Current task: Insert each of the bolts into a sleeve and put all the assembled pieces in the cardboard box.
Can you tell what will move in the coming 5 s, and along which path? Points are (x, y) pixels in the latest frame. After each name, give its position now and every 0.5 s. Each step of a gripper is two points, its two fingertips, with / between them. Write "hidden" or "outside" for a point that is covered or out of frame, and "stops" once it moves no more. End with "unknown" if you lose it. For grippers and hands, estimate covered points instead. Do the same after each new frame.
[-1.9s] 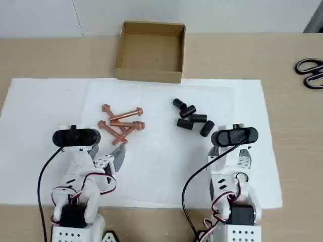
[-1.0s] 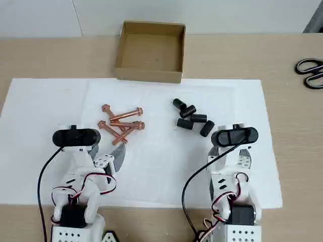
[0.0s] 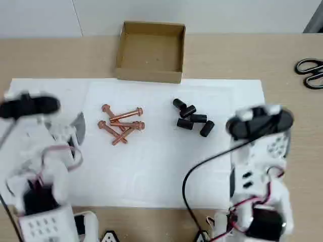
copper bolt: (127, 114) (127, 114) (127, 114) (127, 114) (127, 114) (127, 114) (127, 114) (127, 114) hidden hidden (114, 58)
black sleeve: (207, 129) (207, 129) (207, 129) (208, 129) (213, 128) (219, 120) (221, 115) (221, 115) (221, 115) (223, 109) hidden
left gripper: (49, 115)/(82, 111) (71, 113)/(103, 113) (71, 118)/(103, 117) (74, 124)/(106, 126) (78, 123)/(109, 127) (94, 120)/(120, 128) (109, 107)/(127, 120) (123, 106)/(138, 119) (124, 104)/(129, 110) (123, 78)/(128, 83) (110, 57)/(119, 58)
right gripper: (236, 127)/(247, 125) (217, 111)/(236, 109) (199, 121)/(218, 123) (201, 126)/(217, 130) (208, 124)/(218, 126) (213, 116)/(224, 117) (216, 111)/(227, 112) (216, 111)/(227, 112) (216, 111)/(227, 112) (218, 105)/(229, 106) (225, 98)/(239, 97)

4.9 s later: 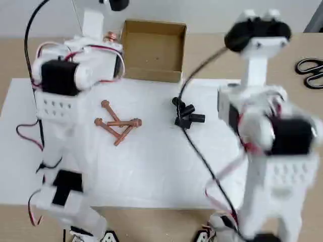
copper bolt: (111, 51) (127, 82) (157, 91) (166, 108) (169, 105) (175, 111) (172, 111) (170, 112) (167, 113) (169, 117) (172, 124)
left gripper: (107, 52)/(116, 53) (122, 77)/(133, 78) (153, 85)/(165, 85) (161, 104)/(173, 106) (165, 100)/(177, 102) (170, 108)/(182, 110) (167, 109)/(180, 110) (165, 110)/(178, 110) (163, 111)/(176, 111) (164, 115)/(177, 115) (166, 121)/(179, 123)
right gripper: (226, 93)/(240, 92) (220, 119)/(234, 118) (190, 130)/(201, 126) (171, 141)/(182, 136) (171, 141)/(182, 136) (172, 139)/(183, 134) (170, 141)/(181, 136) (168, 142)/(180, 137) stops

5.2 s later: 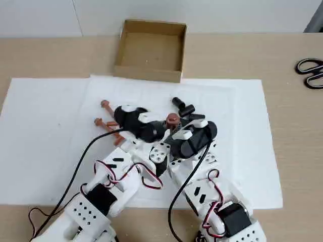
copper bolt: (172, 126) (173, 132) (172, 141) (172, 141) (192, 122) hidden hidden hidden (164, 59) (165, 59) (166, 59)
black sleeve: hidden hidden (173, 144) (173, 144) (192, 126) hidden hidden hidden (164, 63) stops
left gripper: (166, 123)/(179, 125) (166, 129)/(178, 132) (161, 127)/(182, 135) (141, 117)/(168, 122) (70, 124)/(99, 120) (65, 129)/(93, 129) (65, 131)/(93, 131) (66, 133)/(94, 133) (66, 135)/(94, 135) stops
right gripper: (167, 144)/(178, 139) (167, 144)/(178, 139) (167, 144)/(178, 139) (166, 144)/(178, 139) (185, 129)/(197, 125) (178, 44)/(189, 40) (172, 45)/(186, 41) (167, 46)/(183, 42) (162, 46)/(180, 43) (177, 69)/(196, 65) (180, 103)/(197, 95)

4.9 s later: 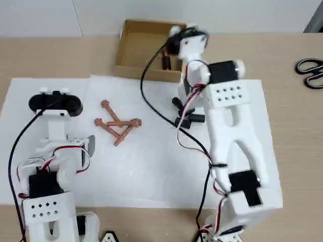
left gripper: (66, 135)/(94, 135) (67, 138)/(95, 139) (67, 138)/(95, 139) (67, 138)/(95, 139) (67, 138)/(95, 139) (74, 133)/(101, 136) (86, 126)/(110, 131) (97, 119)/(117, 127) (107, 113)/(122, 125) (116, 109)/(125, 123) (118, 105)/(126, 117)
right gripper: (181, 98)/(198, 92) (177, 124)/(189, 108) (177, 127)/(188, 112) (179, 128)/(187, 116) (180, 128)/(186, 117) (179, 122)/(186, 113) (178, 113)/(186, 105) (179, 107)/(189, 100) (185, 104)/(196, 98) (190, 102)/(201, 97) (190, 102)/(201, 97)

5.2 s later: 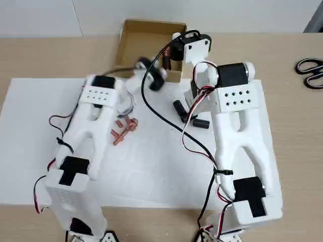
copper bolt: (112, 114) (112, 114) (113, 114) (112, 110) (111, 104) (110, 98) (109, 87) (114, 85) (124, 99) (150, 107) (157, 107)
black sleeve: hidden hidden hidden hidden hidden hidden (204, 86) hidden hidden (182, 136) (176, 138)
left gripper: (117, 102)/(127, 114) (91, 97)/(108, 98) (97, 109)/(110, 104) (100, 106)/(111, 101) (102, 99)/(111, 95) (103, 93)/(111, 90) (104, 80)/(111, 79) (108, 76)/(119, 75) (118, 91)/(131, 91) (144, 102)/(157, 102) (152, 101)/(165, 102)
right gripper: (190, 102)/(201, 97) (190, 102)/(201, 97) (190, 102)/(201, 97) (190, 101)/(201, 96) (191, 100)/(202, 95) (191, 99)/(202, 95) (200, 98)/(213, 92) (209, 127)/(222, 120) (197, 129)/(209, 125) (176, 139)/(188, 134) (169, 142)/(182, 136)

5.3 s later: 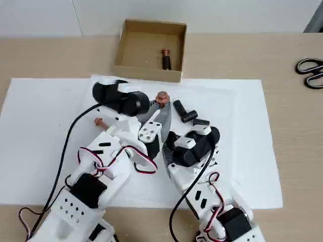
copper bolt: (161, 107) (167, 114) (168, 127) (168, 134) (176, 136) (191, 116) (186, 54) hidden hidden hidden (140, 56)
black sleeve: (172, 139) (172, 140) hidden hidden (177, 139) (191, 120) (187, 60) hidden hidden hidden (140, 62)
left gripper: (156, 101)/(169, 102) (161, 108)/(174, 109) (161, 122)/(175, 123) (160, 127)/(178, 131) (136, 126)/(159, 131) (88, 127)/(116, 131) (84, 138)/(111, 145) stops
right gripper: (165, 143)/(178, 137) (165, 144)/(178, 138) (164, 144)/(176, 138) (164, 144)/(176, 138) (171, 141)/(183, 136) (184, 120)/(196, 116) (177, 56)/(188, 52) (158, 39)/(169, 36) (149, 55)/(160, 51) (156, 52)/(171, 48) (163, 50)/(181, 46)

